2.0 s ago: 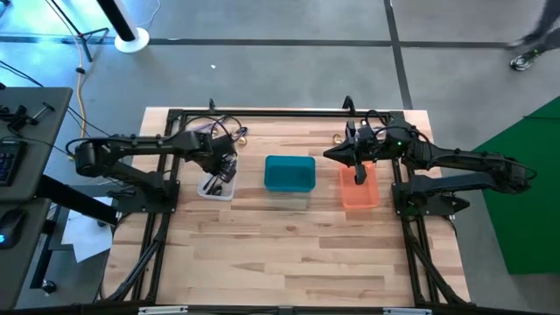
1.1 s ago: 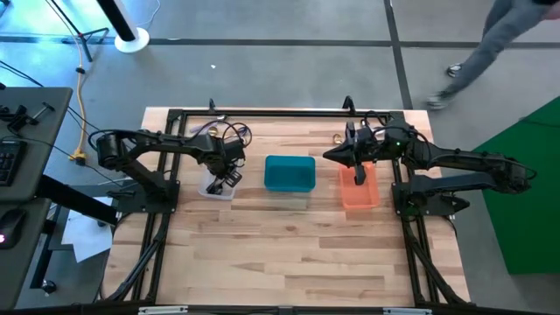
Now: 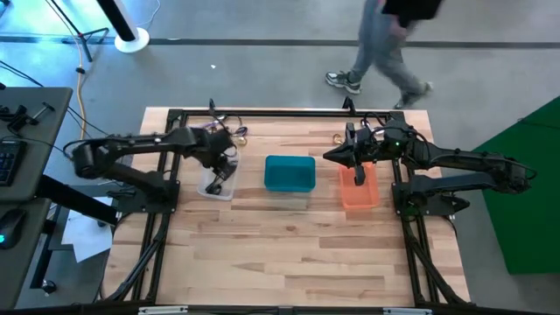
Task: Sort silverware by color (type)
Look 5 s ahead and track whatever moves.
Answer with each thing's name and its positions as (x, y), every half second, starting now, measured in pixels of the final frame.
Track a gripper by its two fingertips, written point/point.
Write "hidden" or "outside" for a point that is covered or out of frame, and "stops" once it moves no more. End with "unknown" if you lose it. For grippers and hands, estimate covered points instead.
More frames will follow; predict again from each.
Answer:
robot's left gripper: (215, 164)/(222, 169) (231, 122)/(234, 129) (240, 136)/(240, 143) (241, 141)/(241, 148) (242, 150)/(242, 150) stops

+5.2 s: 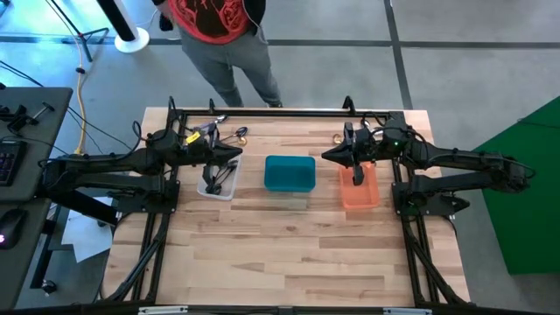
black spoon: (230, 136) (230, 136) (230, 136) (230, 136) (230, 136) (229, 136) (228, 135) (227, 135) (229, 118) (232, 129) (236, 148)
robot's left gripper: (243, 149)/(243, 149) (234, 117)/(234, 117) (228, 131)/(228, 131) (228, 136)/(230, 137) (226, 135)/(231, 140) (226, 134)/(229, 137) (226, 136)/(230, 139) (226, 136)/(226, 137) (227, 118)/(227, 118) (248, 113)/(248, 113) (249, 151)/(249, 151)

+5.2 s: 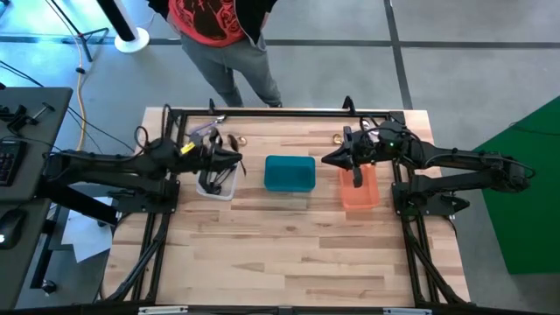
black spoon: (238, 155) (235, 151) (235, 152) (235, 152) (233, 154) (228, 160) (224, 166) (222, 171) hidden hidden hidden
robot's left gripper: (242, 156)/(242, 156) (240, 152)/(240, 152) (240, 154)/(240, 154) (240, 154)/(240, 154) (240, 154)/(240, 154) (234, 153)/(234, 153) (221, 170)/(221, 170) (219, 177)/(219, 177) (218, 178)/(219, 179) (216, 174)/(221, 178) (219, 169)/(225, 175)

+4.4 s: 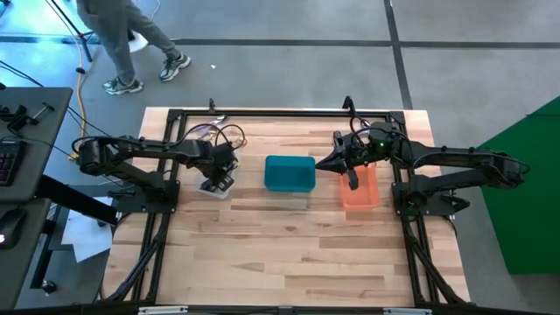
robot's left gripper: (216, 174)/(221, 178) (217, 173)/(223, 178) (213, 139)/(220, 146) (223, 114)/(227, 121) (233, 135)/(234, 144) (233, 137)/(234, 147) (233, 138)/(234, 147) (233, 138)/(234, 147) (234, 138)/(234, 147) (234, 143)/(234, 143) (234, 144)/(234, 144)
robot's right gripper: (315, 166)/(315, 166) (315, 166)/(315, 166) (315, 165)/(315, 165) (315, 164)/(315, 164) (315, 161)/(315, 161) (315, 160)/(315, 160) (315, 159)/(315, 159) (314, 152)/(314, 152) stops

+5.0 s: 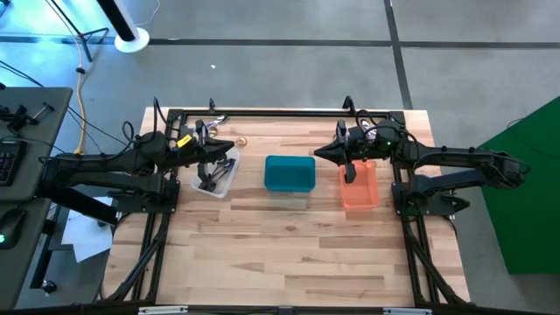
robot's right gripper: (314, 152)/(314, 152) (315, 148)/(315, 148) (322, 114)/(326, 111) (352, 120)/(364, 118) (358, 127)/(370, 126) (368, 135)/(380, 134) (366, 139)/(378, 139) (364, 139)/(376, 140) (362, 137)/(374, 137) (370, 145)/(382, 147) (366, 143)/(377, 146)

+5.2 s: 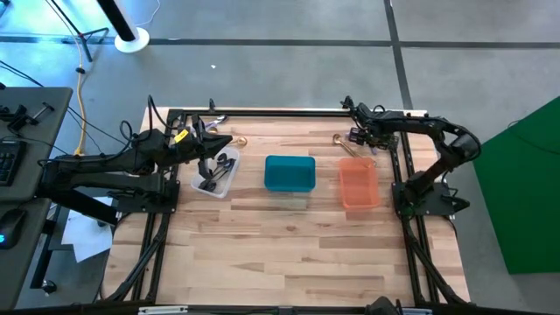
purple-handled spoon: (369, 137) (366, 138) (366, 138) (365, 138) (363, 138) (361, 137) (362, 137) (362, 137) (355, 138) (348, 138) (346, 136)
robot's right gripper: (365, 145)/(377, 147) (360, 152)/(371, 152) (362, 139)/(374, 142) (360, 139)/(372, 142) (360, 144)/(369, 145) (361, 146)/(363, 146) (363, 144)/(365, 144) (365, 141)/(367, 141) (357, 144)/(358, 144) (344, 144)/(346, 144) (341, 130)/(342, 130)

